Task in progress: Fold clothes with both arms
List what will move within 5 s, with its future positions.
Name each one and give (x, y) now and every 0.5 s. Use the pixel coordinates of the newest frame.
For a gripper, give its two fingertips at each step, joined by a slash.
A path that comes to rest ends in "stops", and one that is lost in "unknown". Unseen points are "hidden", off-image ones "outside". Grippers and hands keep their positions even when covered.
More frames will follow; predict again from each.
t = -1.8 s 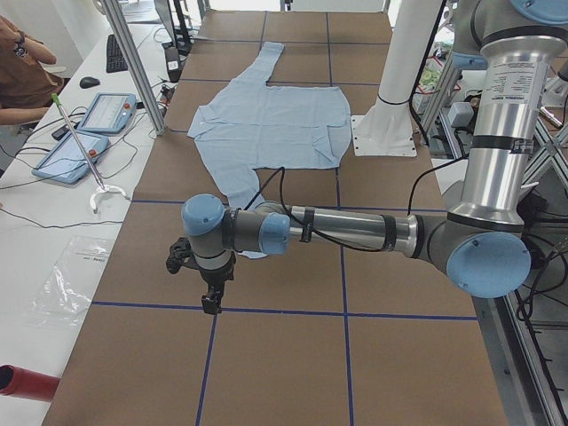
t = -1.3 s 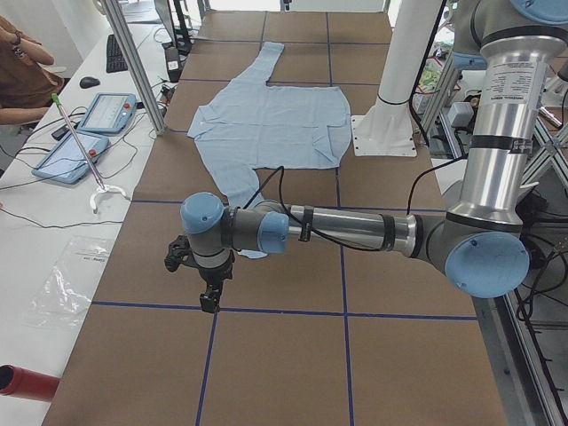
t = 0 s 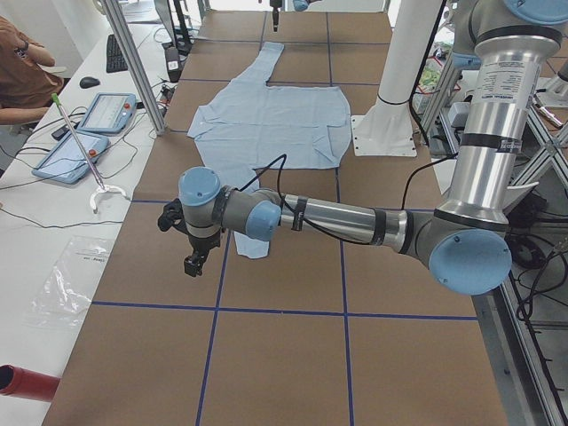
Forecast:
robot's right gripper: (277, 32)/(276, 26) (278, 43)/(278, 37) (280, 46)/(280, 40) (280, 48)/(279, 43) (279, 48)/(279, 46) (276, 46)/(276, 46) (266, 41)/(266, 40) (246, 50)/(246, 50) (239, 69)/(239, 69) (237, 101)/(237, 101) (238, 131)/(237, 131)

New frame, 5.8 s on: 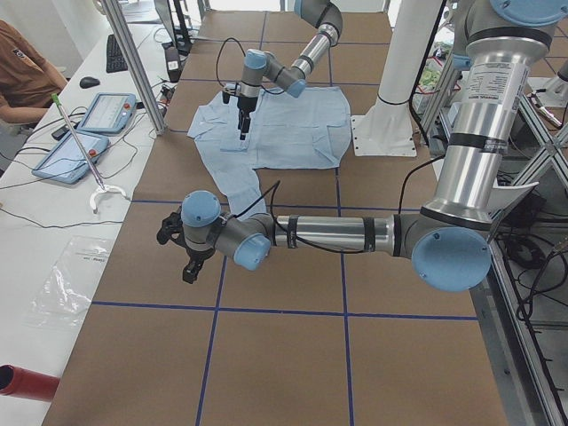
robot's left gripper: (194, 277)/(209, 251) (220, 262)/(229, 238) (238, 255)/(243, 233) (243, 256)/(247, 238) (246, 257)/(249, 244) (249, 260)/(252, 247) (251, 255)/(253, 248) (256, 237)/(256, 236) (246, 194)/(246, 194) (241, 138)/(241, 138) (245, 94)/(245, 94)
robot's right gripper: (242, 139)/(240, 130) (237, 115)/(238, 105) (239, 86)/(238, 77) (241, 79)/(240, 69) (241, 79)/(240, 69) (241, 79)/(240, 69) (242, 79)/(241, 69) (244, 78)/(243, 68) (252, 72)/(251, 63) (261, 67)/(260, 58) (268, 59)/(266, 49)

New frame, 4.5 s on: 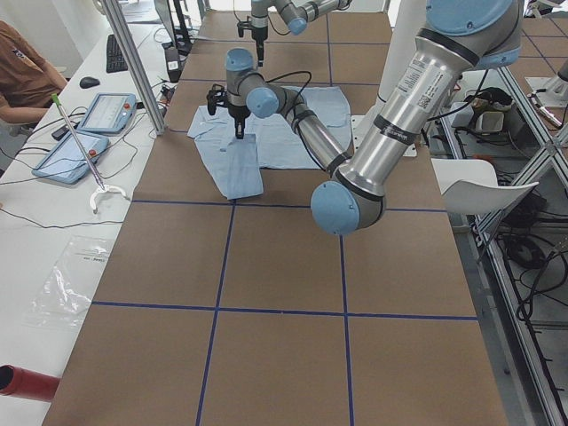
robot's left gripper: (241, 138)/(241, 138) (245, 94)/(245, 94) (244, 82)/(244, 82) (254, 74)/(254, 74) (251, 82)/(251, 82) (266, 83)/(266, 83) (268, 88)/(268, 77) (268, 99)/(268, 80) (280, 115)/(280, 96) (291, 121)/(292, 101) (292, 122)/(294, 103)
robot's right gripper: (261, 67)/(260, 58) (268, 59)/(266, 49) (272, 52)/(271, 43) (274, 49)/(272, 40) (274, 49)/(273, 40) (274, 49)/(273, 40) (274, 50)/(273, 42) (280, 59)/(279, 52) (299, 73)/(299, 66) (320, 89)/(320, 80) (332, 93)/(331, 84)

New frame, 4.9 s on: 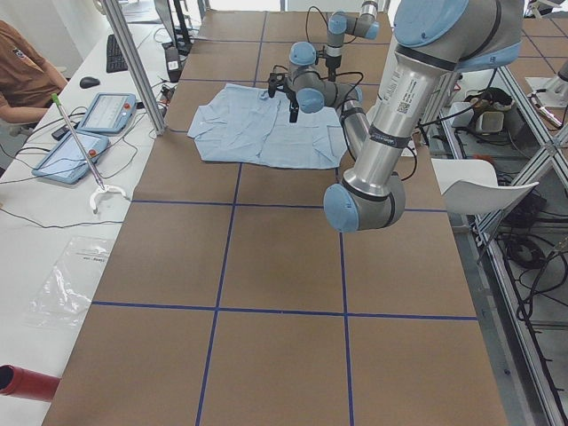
robot's left gripper: (292, 122)/(294, 103) (291, 123)/(293, 104) (291, 124)/(293, 105) (290, 124)/(293, 105) (294, 130)/(295, 112) (317, 154)/(313, 139) (323, 165)/(319, 153) (329, 166)/(326, 158) (336, 168)/(333, 160) stops
robot's right gripper: (331, 93)/(330, 84) (333, 92)/(332, 84) (334, 91)/(334, 89) (334, 90)/(334, 90) (334, 88)/(334, 88) (329, 84)/(329, 84) (326, 82)/(326, 82) (325, 82)/(325, 82) (323, 80)/(323, 80) stops

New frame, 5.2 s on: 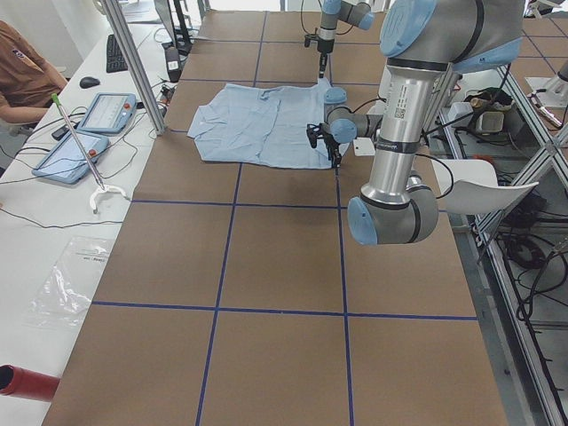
light blue shirt: (271, 127) (271, 127) (270, 127) (270, 126) (266, 126) (261, 125) (253, 125) (241, 125) (238, 124) stops
robot's left gripper: (334, 168)/(331, 160) (334, 170)/(331, 163) (333, 169)/(331, 162) (332, 164)/(332, 164) (325, 152)/(325, 152) (315, 149)/(315, 149) (291, 135)/(291, 135) (261, 131)/(261, 131) (234, 133)/(234, 133) (212, 146)/(212, 146) (209, 153)/(209, 153)
robot's right gripper: (321, 79)/(321, 79) (321, 79)/(321, 79) (321, 78)/(321, 78) (320, 78)/(320, 78) (316, 74)/(316, 74) (310, 70)/(310, 70) (286, 64)/(286, 64) (255, 58)/(255, 58) (242, 58)/(242, 58) (236, 63)/(236, 63) (231, 69)/(231, 69)

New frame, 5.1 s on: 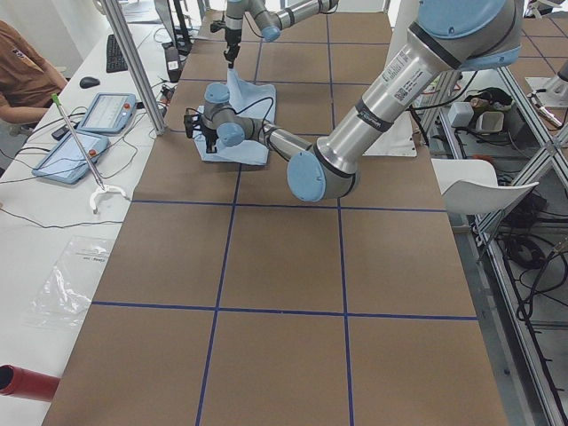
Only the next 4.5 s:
light blue shirt: (235, 123) (235, 125) (235, 127) (235, 127) (235, 127) (235, 127) (235, 126) (255, 118) (279, 108) (296, 100)
robot's left gripper: (209, 153)/(209, 152) (210, 155)/(208, 144) (209, 151)/(207, 132) (213, 147)/(210, 128) (214, 148)/(211, 129) (213, 148)/(210, 130) (214, 152)/(211, 133) (217, 154)/(214, 135) (222, 151)/(218, 132) (231, 148)/(227, 128)
robot's right gripper: (231, 69)/(231, 69) (229, 71)/(233, 68) (241, 77)/(247, 71) (265, 87)/(269, 79) (270, 91)/(273, 84) (271, 92)/(273, 86) (273, 89)/(273, 88) (289, 78)/(289, 78) (326, 74)/(326, 74) (365, 79)/(365, 78)

